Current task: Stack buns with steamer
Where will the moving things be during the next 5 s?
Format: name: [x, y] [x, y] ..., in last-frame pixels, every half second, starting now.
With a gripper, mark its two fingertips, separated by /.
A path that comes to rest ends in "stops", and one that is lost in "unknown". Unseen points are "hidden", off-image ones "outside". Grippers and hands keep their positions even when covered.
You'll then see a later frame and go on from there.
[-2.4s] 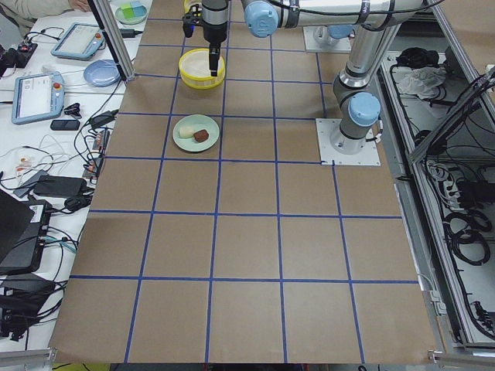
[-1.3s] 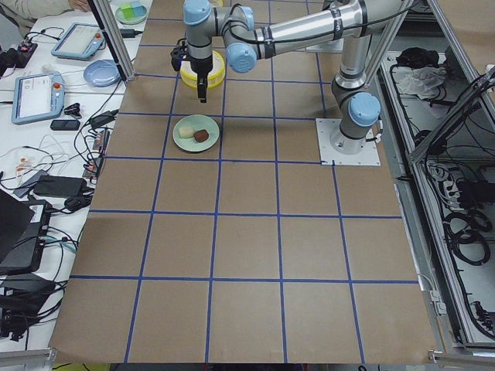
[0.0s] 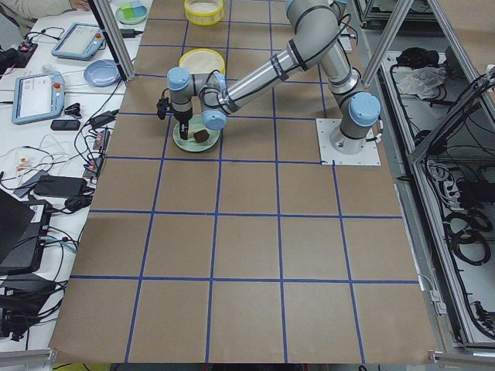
white bun: [186, 132] [182, 127] [180, 89] [188, 72] [200, 66] [200, 67] [201, 68] [201, 68] hidden hidden hidden
yellow steamer tier: [203, 10] [203, 10] [203, 10] [203, 10] [204, 10] [207, 7] [206, 6] [198, 8] [196, 21] [196, 38] [197, 47]
robot's left gripper: [186, 140]/[187, 126] [183, 132]/[183, 129] [178, 93]/[177, 91] [188, 68]/[187, 67] [198, 69]/[197, 68] [203, 75]/[199, 64] [202, 75]/[197, 59] [192, 84]/[187, 68] [189, 123]/[186, 107] [198, 142]/[192, 128] [203, 147]/[195, 134]
robot's right gripper: outside outside outside [206, 1]/outside [207, 2]/outside outside outside outside [195, 7]/[195, 6] [199, 26]/[199, 25] [202, 39]/[203, 38]

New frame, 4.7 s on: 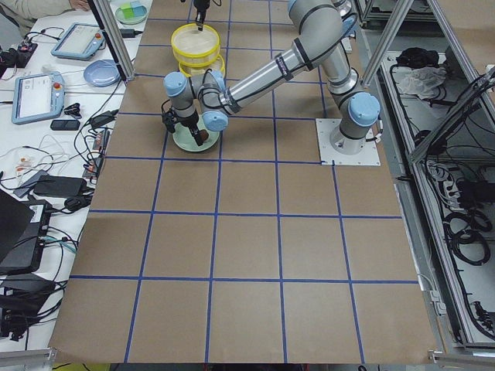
brown bun: [201, 136] [201, 136] [201, 136] [194, 130] [184, 120] [187, 93] [189, 67] [193, 64] [196, 62] stops
yellow steamer tier: [196, 44] [197, 49] [198, 54] [200, 57] stops
robot's left gripper: [201, 145]/[194, 131] [205, 147]/[197, 134] [205, 144]/[198, 133] [194, 136]/[192, 133] [184, 126]/[182, 123] [181, 101]/[180, 98] [186, 70]/[184, 68] [198, 59]/[196, 57] [200, 60]/[197, 56] [201, 61]/[191, 46] [192, 72]/[185, 54]
robot's right gripper: [201, 32]/[201, 31] [203, 41]/[203, 40] [205, 44]/[205, 43] [206, 44]/[206, 43] [207, 45]/[208, 44] [207, 47]/[209, 42] [205, 34]/[211, 25] [224, 6]/outside outside stops

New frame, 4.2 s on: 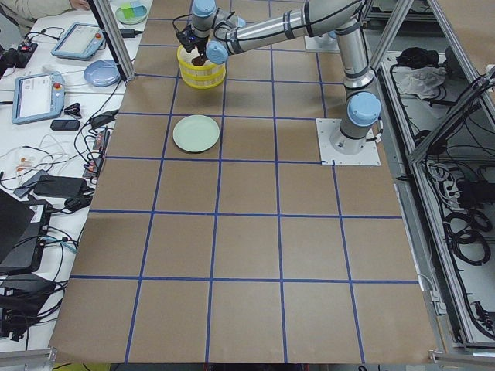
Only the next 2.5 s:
robot's left gripper: [201, 61]/[193, 51] [197, 64]/[188, 47] [188, 77]/[185, 58] [202, 86]/[202, 69] [218, 80]/[218, 64] [219, 81]/[222, 65]

